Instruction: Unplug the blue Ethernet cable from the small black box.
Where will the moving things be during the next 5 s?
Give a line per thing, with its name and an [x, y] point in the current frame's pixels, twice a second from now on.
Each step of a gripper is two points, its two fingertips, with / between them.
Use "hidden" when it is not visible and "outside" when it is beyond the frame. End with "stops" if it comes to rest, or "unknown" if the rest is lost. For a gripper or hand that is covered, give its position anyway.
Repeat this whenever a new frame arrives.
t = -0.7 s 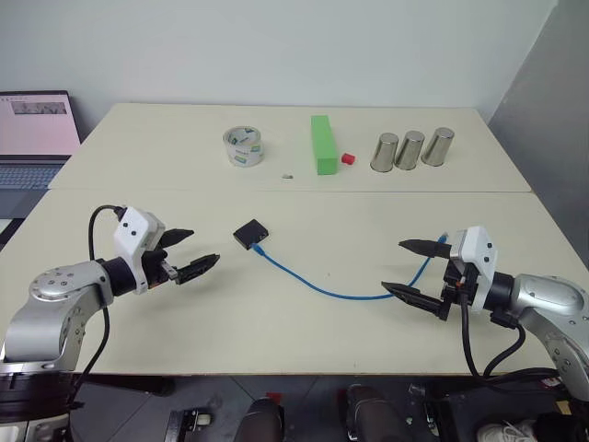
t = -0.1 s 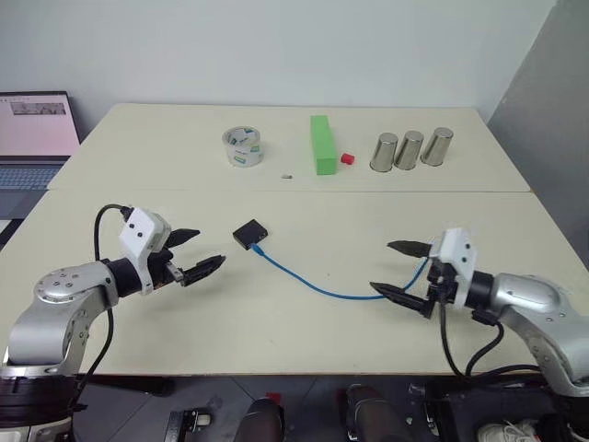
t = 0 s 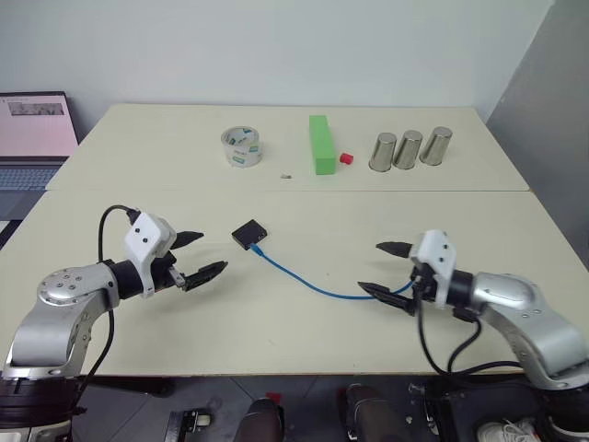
small black box: [250, 234] [265, 240] [280, 247] [304, 258] [304, 258] [305, 259] [300, 251] [291, 242] [284, 248] [283, 249] [292, 258]
blue Ethernet cable: [352, 280] [372, 280] [391, 279] [416, 280] [416, 279] [417, 279] [415, 269] [408, 255] [402, 255] [401, 254] [407, 262]
left gripper: [204, 235]/[228, 262] [212, 237]/[234, 266] [219, 238]/[239, 269] [233, 239]/[250, 270] [238, 240]/[255, 271] [244, 241]/[260, 273] [258, 240]/[273, 263] [281, 242]/[292, 251] [287, 245]/[292, 251] [287, 248]/[291, 255] [297, 257]/[296, 268]
right gripper: [375, 246]/[357, 283] [373, 261]/[361, 285] [371, 276]/[366, 287] [382, 285]/[380, 290] [353, 273]/[348, 283] [323, 261]/[316, 277] [317, 255]/[316, 262] [310, 241]/[312, 248] [304, 243]/[306, 254] [308, 244]/[310, 264] [315, 258]/[313, 283]

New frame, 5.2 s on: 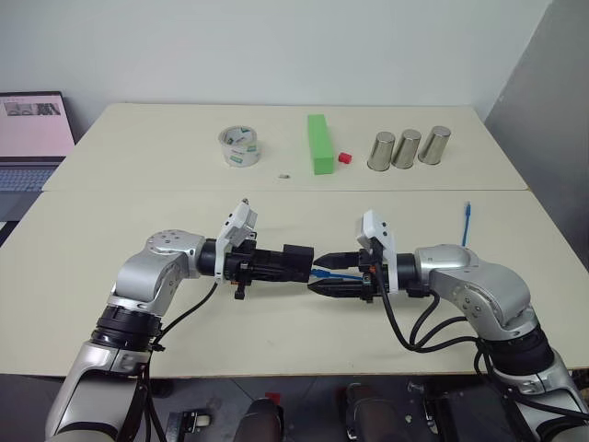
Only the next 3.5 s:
small black box: [297, 263] [300, 264] [300, 270] [288, 275] [282, 267] [261, 227] [211, 230] [204, 237]
blue Ethernet cable: [410, 267] [410, 267] [412, 271] [420, 273] [433, 265] [445, 263] stops
left gripper: [301, 261]/[299, 274] [303, 262]/[301, 274] [303, 267]/[300, 281] [292, 273]/[292, 286] [287, 266]/[289, 276] [265, 225]/[272, 233] [204, 219]/[226, 222] [183, 236]/[226, 246]
right gripper: [313, 262]/[307, 286] [315, 267]/[308, 286] [315, 276]/[312, 287] [330, 275]/[328, 284] [352, 238]/[350, 243] [376, 227]/[362, 243] [332, 222]/[320, 256] [349, 224]/[335, 256]

